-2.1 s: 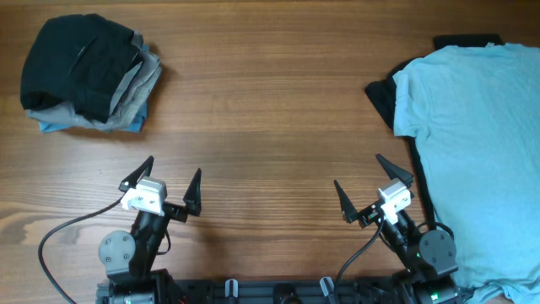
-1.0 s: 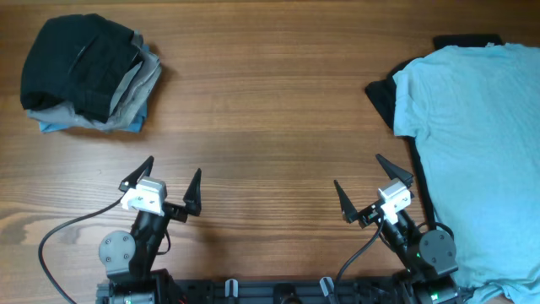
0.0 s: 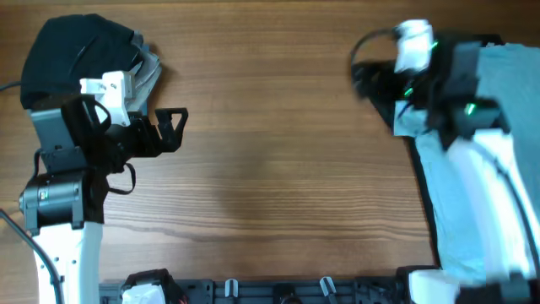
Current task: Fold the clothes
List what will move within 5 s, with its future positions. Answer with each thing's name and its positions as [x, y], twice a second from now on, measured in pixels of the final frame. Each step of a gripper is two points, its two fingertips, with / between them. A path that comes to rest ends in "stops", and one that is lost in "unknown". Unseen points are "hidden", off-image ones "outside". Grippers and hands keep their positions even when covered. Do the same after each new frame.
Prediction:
light blue t-shirt: [484, 162] [484, 162] [484, 162] [484, 162] [479, 155] [422, 154] [365, 169] [355, 171] [346, 170] [330, 169] [321, 169]
robot's left gripper: [144, 114]/[185, 112] [144, 119]/[184, 115] [144, 119]/[185, 115] [145, 121]/[185, 117] [144, 120]/[185, 115] [102, 114]/[151, 106] [175, 107]/[211, 110] [231, 127]/[258, 136] [232, 143]/[232, 143] [146, 149]/[153, 145] [217, 101]/[241, 110]
robot's right gripper: [354, 68]/[393, 67] [396, 93]/[422, 103] [399, 100]/[418, 107] [411, 109]/[411, 109] [473, 54]/[474, 54] [211, 180]/[230, 151] [323, 70]/[365, 73] [374, 77]/[413, 93] [372, 78]/[412, 94] [375, 81]/[415, 97] [360, 79]/[398, 92]

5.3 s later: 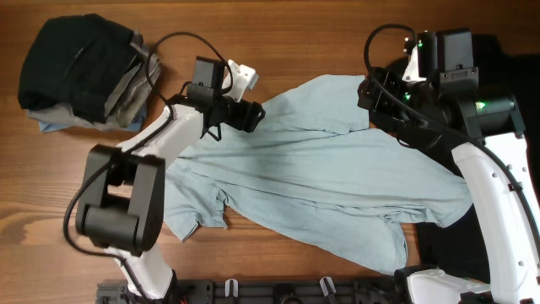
light blue t-shirt: [316, 170] [311, 168] [254, 140] [240, 133] [240, 133] [240, 133] [248, 131] [290, 121] [301, 120] stops
black t-shirt: [472, 155] [472, 155] [471, 155] [471, 155] [482, 159] stops
robot's left gripper: [240, 102]/[264, 114] [247, 120]/[247, 120] [168, 58]/[172, 57] [159, 81]/[185, 74] [182, 110]/[216, 107] [176, 116]/[215, 114] [168, 130]/[210, 127] [168, 128]/[210, 125] [164, 117]/[206, 115] [156, 180]/[184, 170] [142, 207]/[142, 207]
robot's right gripper: [360, 88]/[398, 101] [359, 86]/[398, 99] [358, 90]/[400, 103] [377, 92]/[382, 94] [422, 118]/[423, 118] [408, 93]/[425, 102] [359, 122]/[375, 126] [434, 31]/[435, 32] [409, 38]/[436, 56] [349, 77]/[376, 85] [350, 74]/[378, 81]

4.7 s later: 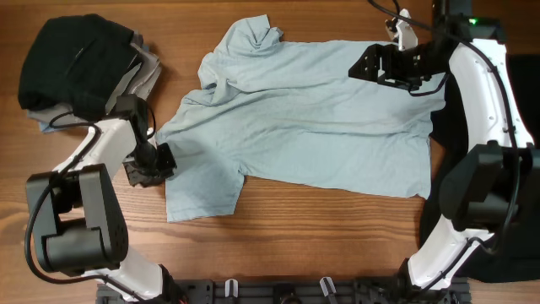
light blue t-shirt: [301, 120] [301, 120] [301, 120] [301, 120] [301, 120] [289, 127] [267, 139] stops
robot's left gripper: [163, 183]/[170, 179] [132, 199]/[140, 190] [173, 170]/[195, 161] [173, 178]/[192, 170] [164, 159]/[176, 154] [142, 197]/[142, 197] [126, 189]/[145, 175] [191, 89]/[195, 89] [221, 106]/[223, 106] [228, 108]/[239, 109] [215, 93]/[215, 93]
robot's right gripper: [350, 73]/[377, 81] [351, 74]/[380, 82] [352, 74]/[381, 83] [352, 74]/[381, 83] [352, 75]/[381, 85] [352, 76]/[381, 85] [355, 74]/[385, 84] [378, 77]/[392, 83] stops

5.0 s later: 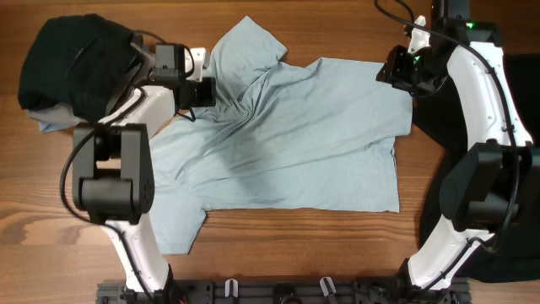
light blue t-shirt: [267, 143] [265, 140] [264, 139] [264, 139] [264, 139] [266, 139] [273, 137] [275, 135] [274, 134] [276, 129] [276, 126]
robot's left gripper: [215, 92]/[215, 92] [196, 57]/[197, 57] [177, 24]/[194, 20] [168, 70]/[185, 67] [141, 76]/[175, 71] [106, 111]/[137, 99] [121, 156]/[147, 140] [170, 207]/[193, 196] [175, 220]/[202, 209] [194, 214]/[194, 214] [132, 194]/[132, 194]
robot's right gripper: [377, 78]/[392, 84] [376, 82]/[393, 89] [385, 83]/[407, 93] [380, 141]/[403, 150] [370, 201]/[396, 215] [388, 204]/[388, 205] [440, 179]/[440, 180] [436, 160]/[436, 161] [436, 154]/[437, 155] [437, 153]/[438, 154] [438, 165]/[438, 166]

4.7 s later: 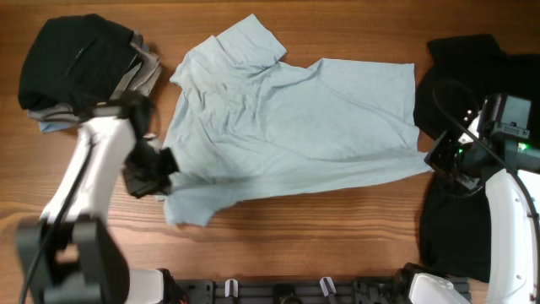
light blue t-shirt: [277, 126] [276, 126] [276, 126] [270, 124] [264, 125] [267, 135] [272, 135] [274, 126] stops
robot's left gripper: [171, 194]/[171, 194] [120, 193]/[130, 184] [164, 184]/[189, 168] [164, 201]/[164, 201] [125, 185]/[125, 185] [129, 163]/[129, 163] [130, 152]/[130, 152] [140, 143]/[161, 131] [158, 169]/[173, 162] [160, 172]/[175, 166] [141, 158]/[172, 147]
robot's right gripper: [433, 160]/[434, 160] [441, 161]/[442, 161] [442, 157]/[443, 158] [444, 152]/[444, 152] [440, 151]/[441, 151] [420, 178]/[421, 178] [425, 152]/[425, 152] [406, 123]/[420, 136] [390, 137]/[406, 149] [387, 131]/[407, 144] [402, 126]/[429, 133]

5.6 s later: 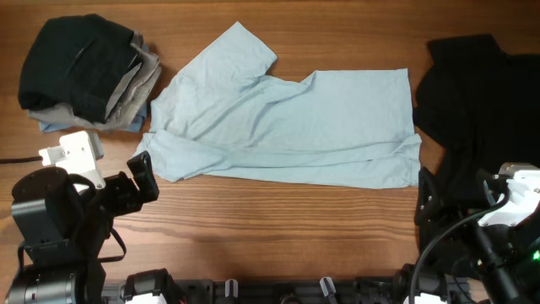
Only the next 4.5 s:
robot's left gripper: [94, 166]/[147, 154] [94, 166]/[147, 154] [87, 151]/[141, 139] [104, 148]/[154, 139] [150, 172]/[186, 152] [152, 175]/[166, 164] [157, 174]/[157, 174] [170, 99]/[170, 99] [165, 101]/[165, 101] [159, 104]/[159, 104]
robot's right gripper: [422, 168]/[477, 169] [420, 172]/[474, 174] [420, 172]/[474, 174] [421, 168]/[476, 169] [389, 145]/[425, 157] [375, 144]/[406, 159] [377, 136]/[408, 151] [386, 116]/[418, 130] [389, 138]/[405, 147] [390, 127]/[392, 128]

